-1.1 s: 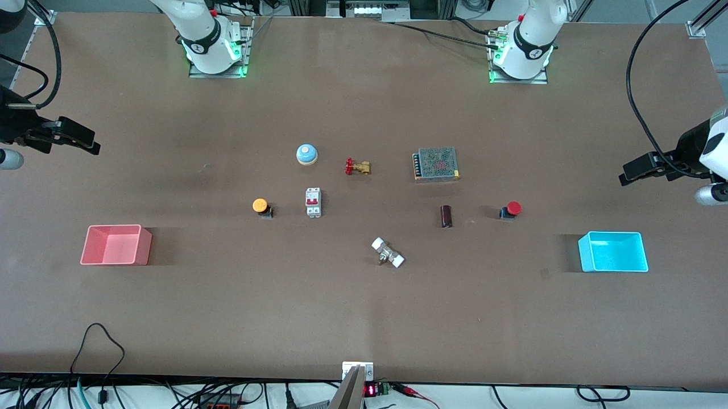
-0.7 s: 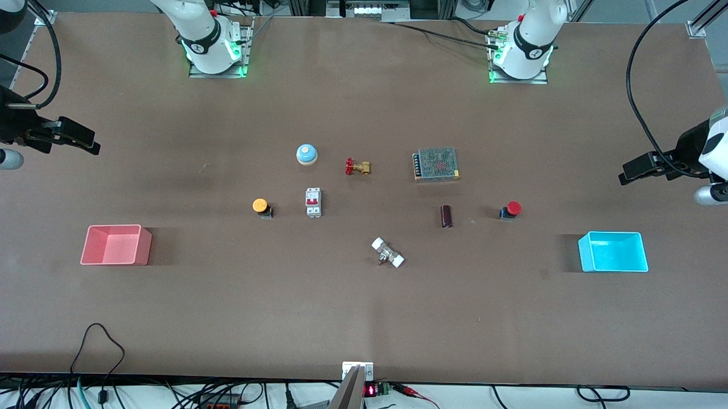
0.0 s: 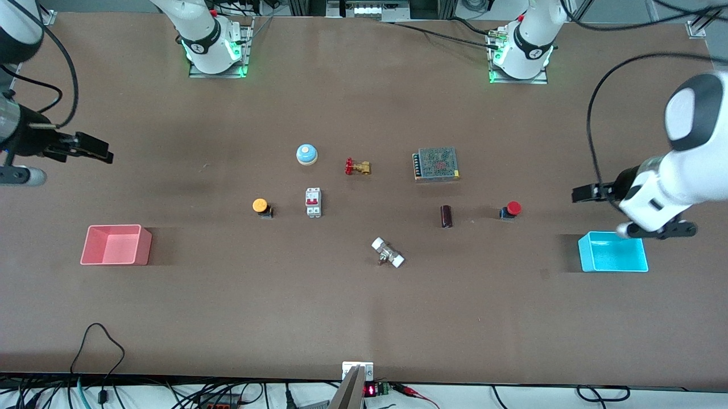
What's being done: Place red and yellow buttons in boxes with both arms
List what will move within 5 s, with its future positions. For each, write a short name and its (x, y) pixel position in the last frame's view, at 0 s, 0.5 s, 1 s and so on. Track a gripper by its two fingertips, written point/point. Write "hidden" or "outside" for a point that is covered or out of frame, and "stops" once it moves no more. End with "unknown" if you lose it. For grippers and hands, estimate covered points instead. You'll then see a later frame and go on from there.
red push button: (510, 210) (510, 210) (510, 210) (510, 210) (510, 210) (510, 210) (510, 211) (535, 217) (599, 229) (623, 229) (630, 240)
robot's left gripper: (574, 198)/(612, 197) (512, 218)/(544, 220) (497, 213)/(527, 215) (497, 213)/(526, 216) (494, 210)/(523, 213) (492, 211)/(521, 214) (497, 213)/(513, 215) (515, 223)/(528, 224) (596, 240)/(610, 238) (614, 233)/(628, 230) (618, 245)/(632, 244)
robot's right gripper: (67, 158)/(109, 159) (110, 185)/(149, 184) (162, 205)/(197, 206) (222, 207)/(255, 208) (233, 205)/(264, 208) (234, 208)/(265, 210) (236, 210)/(268, 211) (244, 209)/(274, 210) (249, 210)/(272, 210) stops

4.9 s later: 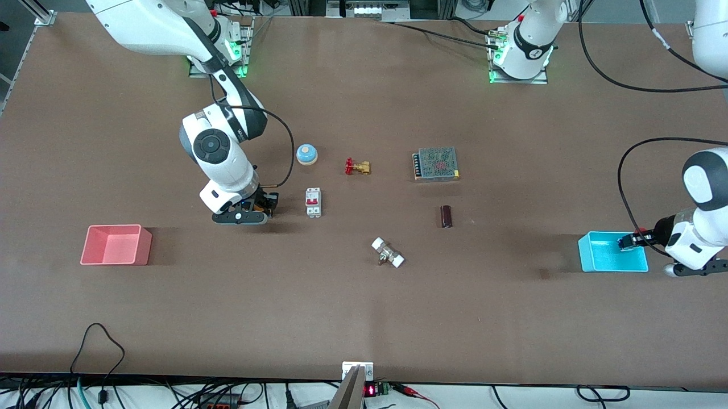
yellow push button: (263, 208) (231, 215) (158, 226) (116, 243) stops
red push button: (632, 239) (623, 243) (616, 245) stops
robot's left gripper: (622, 244)/(637, 242) (609, 249)/(623, 247) (604, 251)/(617, 249) (601, 252)/(621, 250) (619, 258)/(656, 258) (614, 230)/(657, 232) (631, 200)/(675, 199) (619, 198)/(662, 198) (622, 187)/(664, 185) (621, 184)/(663, 181) (621, 181)/(663, 178)
robot's right gripper: (254, 211)/(268, 211) (228, 220)/(243, 219) (145, 228)/(161, 225) (104, 248)/(119, 244) (101, 251)/(117, 246) (101, 249)/(116, 244) (102, 249)/(116, 245) (102, 251)/(116, 246) (107, 252)/(121, 248) (100, 255)/(124, 248) (76, 247)/(112, 237)

